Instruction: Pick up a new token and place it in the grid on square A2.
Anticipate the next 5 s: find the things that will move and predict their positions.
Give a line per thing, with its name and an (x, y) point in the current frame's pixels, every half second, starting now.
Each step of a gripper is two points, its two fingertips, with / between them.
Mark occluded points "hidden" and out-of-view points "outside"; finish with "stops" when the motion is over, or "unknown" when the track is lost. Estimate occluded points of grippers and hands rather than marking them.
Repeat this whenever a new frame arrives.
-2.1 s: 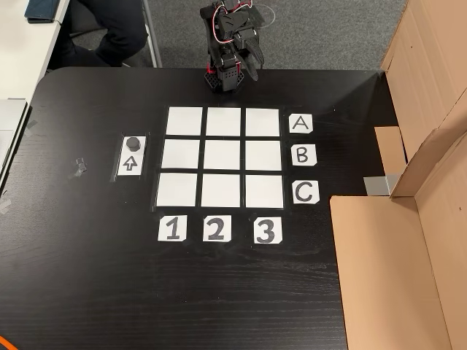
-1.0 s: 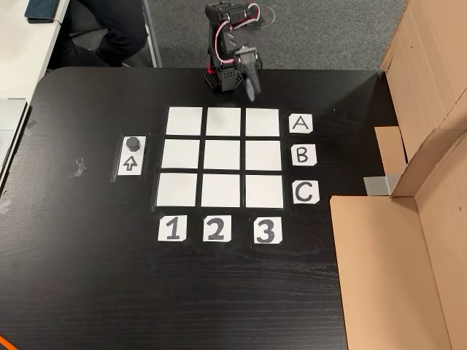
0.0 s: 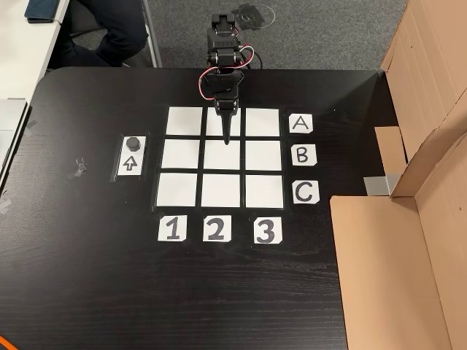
gripper: (229, 131)/(228, 146) (218, 135)/(214, 151) (192, 135)/(183, 150) (169, 129)/(156, 144) (156, 126)/(141, 139) (143, 125)/(127, 138) (138, 129)/(121, 142) (138, 132)/(122, 145) (137, 134)/(122, 148) (138, 138)/(124, 152) (139, 140)/(125, 154)

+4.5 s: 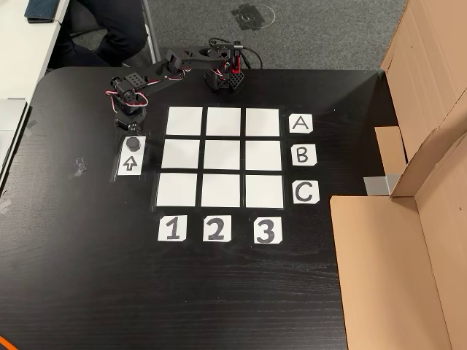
dark grey token: (133, 144) (133, 144) (133, 144) (134, 144) (134, 144) (134, 144) (134, 144) (134, 144) (135, 144) (136, 142) (147, 141)
gripper: (138, 138)/(124, 152) (139, 140)/(125, 154) (139, 141)/(126, 154) (140, 140)/(131, 150) (138, 140)/(133, 145) (137, 140)/(133, 144) (137, 141)/(133, 145) (137, 141)/(134, 144) (139, 143)/(138, 144) stops

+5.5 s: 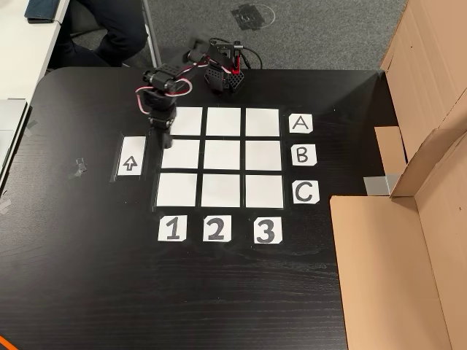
dark grey token: (166, 141) (201, 121) (220, 105) (224, 100) (223, 103) (224, 106) (222, 110) (221, 113) stops
gripper: (168, 140)/(167, 141) (198, 121)/(198, 122) (221, 102)/(221, 103) (218, 99)/(219, 100) (217, 103)/(218, 104) (218, 107)/(219, 108) (215, 110)/(216, 111) (215, 114)/(216, 115) (215, 116)/(216, 116) stops

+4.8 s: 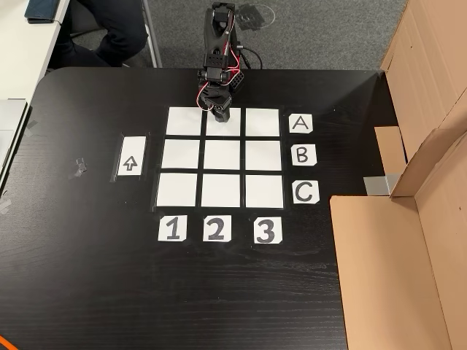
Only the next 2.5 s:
gripper: (216, 116)/(217, 117) (216, 117)/(223, 122) (215, 116)/(223, 122) (211, 114)/(219, 119) (213, 108)/(222, 112) (234, 110)/(244, 112)

